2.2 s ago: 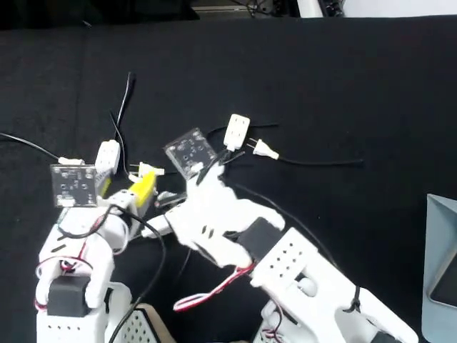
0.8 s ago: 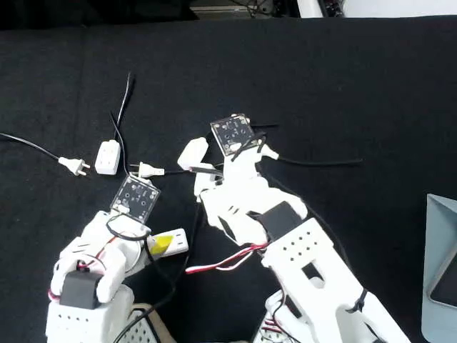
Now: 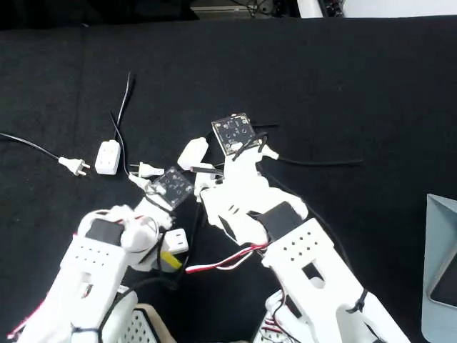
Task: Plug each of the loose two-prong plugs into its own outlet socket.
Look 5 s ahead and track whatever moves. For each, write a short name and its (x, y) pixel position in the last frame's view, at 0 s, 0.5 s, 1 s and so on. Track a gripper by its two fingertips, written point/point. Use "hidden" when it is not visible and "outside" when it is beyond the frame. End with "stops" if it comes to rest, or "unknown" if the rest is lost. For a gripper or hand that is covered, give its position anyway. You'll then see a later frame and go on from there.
white outlet socket: (169, 244) (166, 230) (157, 221) (155, 220) (154, 221) (153, 221) (152, 222) (154, 223) (157, 223) (157, 222) (156, 219)
white two-prong plug: (204, 169) (204, 169) (204, 169) (187, 199) (174, 202) (161, 197) (154, 196) (152, 197) (154, 198) stops
left gripper: (181, 267)/(159, 233) (169, 247)/(153, 227) (169, 239)/(145, 217) (151, 208)/(131, 205) (138, 197)/(121, 201) (125, 190)/(111, 198) (123, 189)/(109, 197) (123, 189)/(109, 197) (123, 189)/(109, 197) (122, 189)/(108, 197) (119, 188)/(106, 197)
right gripper: (191, 170)/(199, 163) (191, 170)/(199, 163) (191, 170)/(199, 163) (179, 203)/(188, 193) (167, 207)/(176, 196) (155, 202)/(164, 192) (149, 201)/(158, 191) (147, 202)/(157, 192) (148, 203)/(159, 192) (165, 186)/(181, 175) (190, 163)/(210, 152)

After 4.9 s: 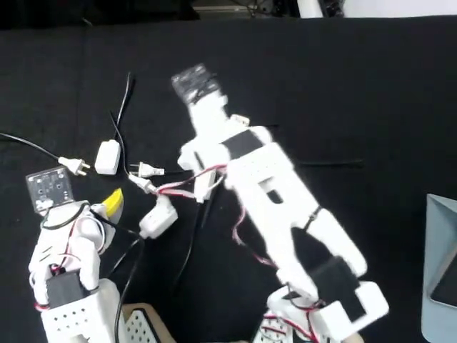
white outlet socket: (158, 221) (147, 213) (147, 213) (147, 213) (147, 212) (147, 210) hidden hidden (175, 87) (176, 91) (176, 91)
white two-prong plug: (161, 200) (142, 192) (142, 192) (142, 192) (142, 192) hidden hidden (149, 56) hidden (172, 80) (172, 80)
left gripper: (120, 189)/(106, 197) (116, 187)/(102, 196) (145, 202)/(127, 203) (153, 215)/(130, 203) (156, 221)/(134, 203) (160, 199)/(139, 183) (165, 151)/(145, 136) (169, 104)/(150, 89) (194, 90)/(168, 79) (183, 99)/(159, 84) (173, 109)/(151, 94)
right gripper: (188, 164)/(208, 152) (199, 159)/(217, 149) (233, 161)/(250, 156) (242, 166)/(259, 161) (254, 163)/(271, 159) (258, 161)/(276, 159) (258, 161)/(276, 159) (258, 161)/(276, 159) (266, 159)/(283, 156) (266, 159)/(283, 156) (264, 162)/(281, 160)

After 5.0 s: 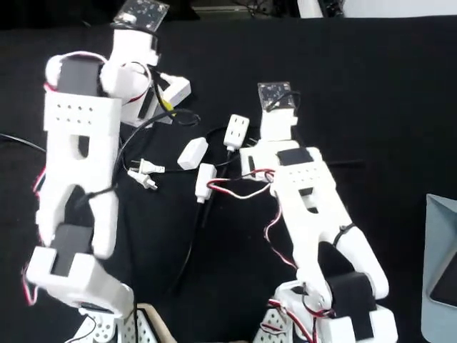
left gripper: (173, 109)/(151, 94) (113, 151)/(96, 143) (75, 185)/(62, 183) (71, 205)/(59, 208) (68, 208)/(58, 213) stops
right gripper: (264, 162)/(281, 160) (219, 173)/(237, 165) (178, 182)/(196, 168) (142, 185)/(158, 172) (134, 183)/(149, 171) (134, 180)/(147, 170) (134, 176)/(145, 168) (156, 183)/(166, 175) (183, 193)/(192, 185) (210, 202)/(219, 194) (205, 194)/(214, 186)

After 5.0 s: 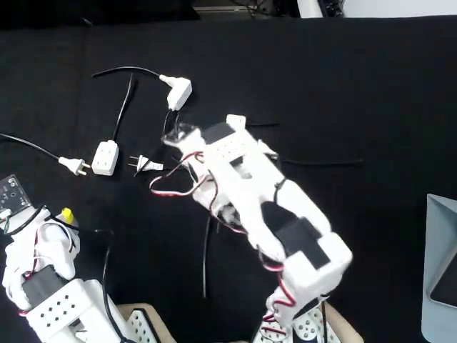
white two-prong plug: hidden hidden (181, 179) (164, 184) hidden hidden hidden hidden hidden hidden (164, 205)
left gripper: (67, 208)/(57, 214) (71, 182)/(56, 193) (107, 161)/(72, 173) (114, 162)/(81, 171) (112, 168)/(78, 180) (109, 169)/(75, 181) (107, 169)/(74, 182) (107, 169)/(74, 182) (112, 169)/(78, 180) (135, 166)/(98, 171) (158, 163)/(118, 163)
right gripper: (205, 194)/(214, 186) (197, 169)/(207, 161) (175, 182)/(185, 174) (162, 191)/(172, 182) (174, 207)/(184, 198) (175, 207)/(185, 198) (175, 207)/(185, 199) (175, 205)/(185, 196) (165, 194)/(175, 186) (162, 202)/(171, 192) (159, 209)/(166, 197)

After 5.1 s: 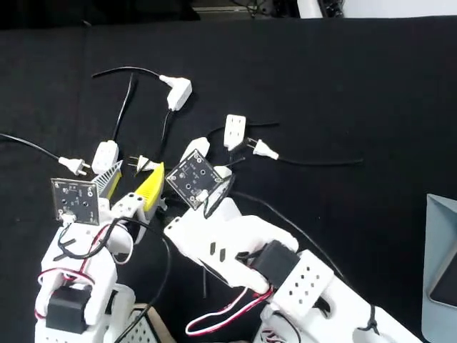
white two-prong plug: (164, 205) (190, 181) (211, 161) (211, 160) (211, 160) (211, 160) (217, 156) (222, 153) (217, 156) stops
white outlet socket: (106, 158) (106, 158) (106, 158) (105, 158) (103, 158) (117, 163) (140, 184) (137, 202) (122, 197) (123, 195) (136, 192)
left gripper: (163, 162)/(122, 161) (145, 159)/(108, 159) (131, 155)/(96, 155) (129, 150)/(92, 145) (120, 149)/(91, 145) (134, 153)/(113, 146) (167, 171)/(141, 163) (172, 188)/(136, 177) (150, 184)/(116, 172) (139, 195)/(114, 180) (151, 196)/(127, 182)
right gripper: (159, 210)/(166, 199) (182, 185)/(191, 176) (201, 165)/(211, 157) (201, 164)/(211, 156) (201, 164)/(211, 156) (201, 164)/(211, 156) (208, 160)/(219, 152) (215, 157)/(226, 149) (211, 160)/(222, 152) stops

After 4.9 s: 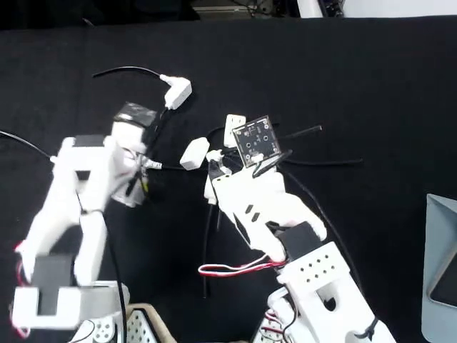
white outlet socket: (131, 189) (152, 204) (150, 206) (144, 200) (140, 196) (132, 192) (129, 187) (128, 182) (134, 185) (143, 204) (146, 212)
left gripper: (146, 193)/(124, 180) (171, 206)/(141, 190) (168, 218)/(137, 200) (159, 202)/(132, 188) (165, 199)/(130, 183) (150, 196)/(112, 185) (143, 190)/(111, 181) (140, 184)/(116, 174) (148, 186)/(127, 175) (163, 201)/(136, 189) (163, 205)/(138, 194)

